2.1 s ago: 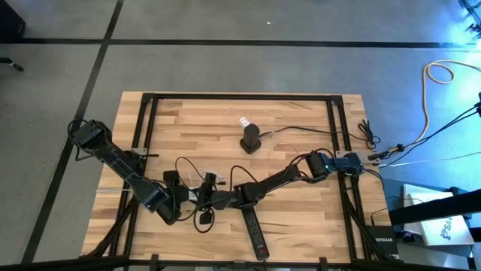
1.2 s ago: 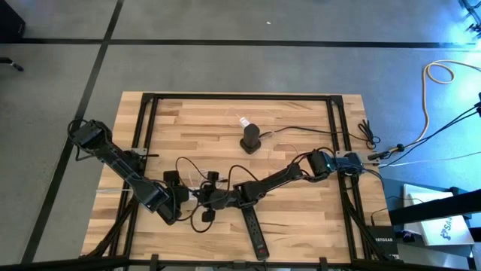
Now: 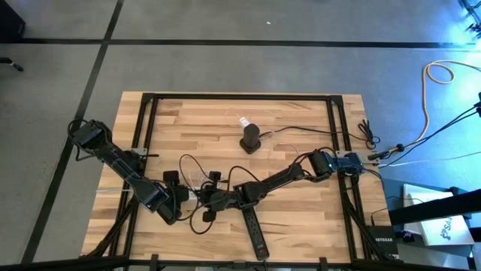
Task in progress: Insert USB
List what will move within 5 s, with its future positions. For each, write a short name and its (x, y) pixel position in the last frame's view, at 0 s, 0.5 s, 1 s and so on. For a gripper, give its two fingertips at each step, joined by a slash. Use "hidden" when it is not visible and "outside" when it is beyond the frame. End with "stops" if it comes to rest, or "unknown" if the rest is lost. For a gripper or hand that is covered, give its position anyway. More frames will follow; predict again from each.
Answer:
black USB cable: (195, 169) (197, 169) (199, 167) (204, 163) (207, 173) (207, 175) (200, 173) (187, 179) (203, 168) (201, 180) (195, 188)
robot's left gripper: (182, 187)/(183, 198) (182, 187)/(183, 198) (181, 182)/(182, 194) (182, 175)/(182, 193) (177, 175)/(173, 194) (175, 169)/(171, 189) (173, 161)/(172, 182) (171, 166)/(170, 186) (171, 166)/(169, 186) (171, 166)/(169, 187) (181, 178)/(173, 199)
robot's right gripper: (195, 191)/(195, 191) (198, 191)/(198, 191) (200, 193)/(202, 185) (203, 199)/(206, 187) (211, 203)/(214, 193) (209, 213)/(212, 202) (213, 235)/(211, 224) (205, 245)/(196, 235) (241, 183)/(244, 173) (226, 259)/(217, 251) (224, 259)/(215, 251)

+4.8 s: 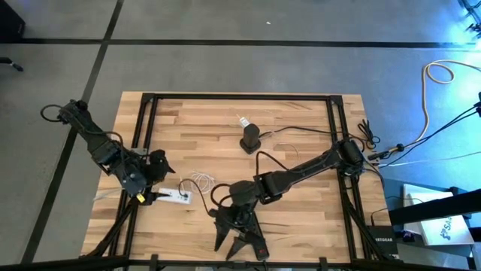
black USB cable: (195, 189) (195, 187) (195, 186) (195, 183) (195, 177) (196, 176) (194, 175) (191, 182) (192, 185) (194, 186) (197, 197)
robot's left gripper: (175, 172)/(171, 193) (187, 170)/(181, 192) (204, 194)/(202, 209) (207, 196)/(207, 200) (201, 201)/(201, 201) (200, 199)/(200, 199) (216, 190)/(215, 198) (214, 196)/(214, 196) (218, 193)/(218, 193) (222, 189)/(222, 189) (206, 207)/(206, 207)
robot's right gripper: (226, 260)/(217, 253) (222, 258)/(213, 249) (221, 257)/(213, 248) (220, 256)/(211, 247) (221, 242)/(217, 232) (221, 241)/(218, 231) (217, 241)/(213, 231) (217, 242)/(213, 232) (219, 236)/(216, 226) (218, 243)/(214, 233) (222, 248)/(214, 238)

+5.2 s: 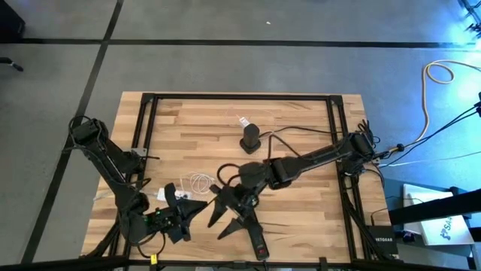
black USB cable: (199, 203) (202, 205) (204, 209) (204, 210) (203, 211) (205, 207) (209, 199) (213, 193) (215, 189) (216, 184) (214, 182)
white power strip: (174, 196) (174, 196) (173, 201) (170, 207) (171, 205) (172, 203) (173, 199) (175, 197) (176, 195) (177, 193) (180, 189)
coiled white cable: (200, 182) (200, 182) (199, 189) (198, 198) (198, 197) (199, 197) (200, 196) (200, 195) (201, 194) stops
robot's left gripper: (206, 206)/(206, 206) (204, 205)/(204, 205) (204, 205)/(204, 205) (204, 205)/(205, 205) (206, 203)/(206, 203) (207, 197)/(207, 197) (213, 185)/(213, 185) (230, 174)/(230, 174) (237, 167)/(237, 167) (240, 157)/(240, 157) (237, 150)/(237, 150)
robot's right gripper: (218, 238)/(209, 228) (233, 248)/(222, 240) (262, 257)/(247, 253) (254, 254)/(241, 248) (232, 250)/(222, 243) (225, 244)/(220, 236) (237, 253)/(231, 246) (238, 253)/(233, 248) (247, 262)/(239, 258) (251, 262)/(242, 260) (253, 262)/(243, 260)

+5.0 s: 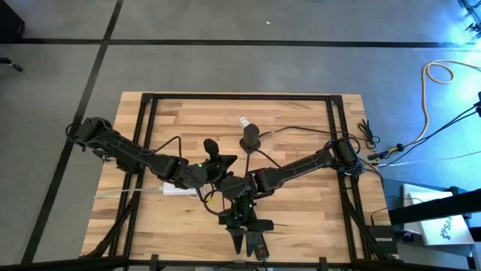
black USB cable: (214, 182) (215, 182) (202, 180) (190, 177) (183, 181) (180, 181) (176, 167) stops
white power strip: (180, 189) (178, 187) (173, 189) (169, 191) (165, 193) stops
robot's left gripper: (237, 150)/(237, 150) (236, 150)/(236, 150) (230, 147)/(230, 147) (197, 167)/(197, 167) (196, 182)/(196, 183) (199, 174)/(197, 186) (200, 153)/(203, 172) (178, 156)/(176, 176) (178, 161)/(172, 180) (184, 161)/(179, 178) (185, 160)/(179, 178)
robot's right gripper: (253, 262)/(243, 260) (266, 265)/(254, 267) (254, 259)/(245, 258) (216, 223)/(214, 218) (215, 201)/(217, 194) (222, 192)/(225, 184) (230, 197)/(231, 188) (231, 211)/(228, 201) (266, 188)/(259, 178) (296, 180)/(288, 172) (305, 179)/(296, 171)

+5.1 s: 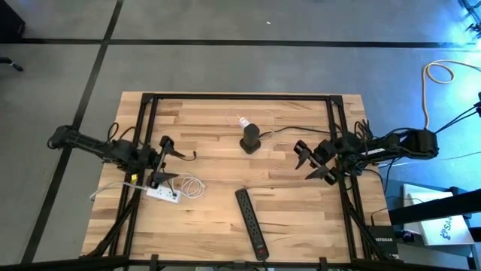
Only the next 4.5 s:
robot's right gripper: (304, 178)/(295, 170) (297, 172)/(289, 164) (307, 175)/(298, 167) (309, 174)/(302, 165) (314, 183)/(306, 175) stops

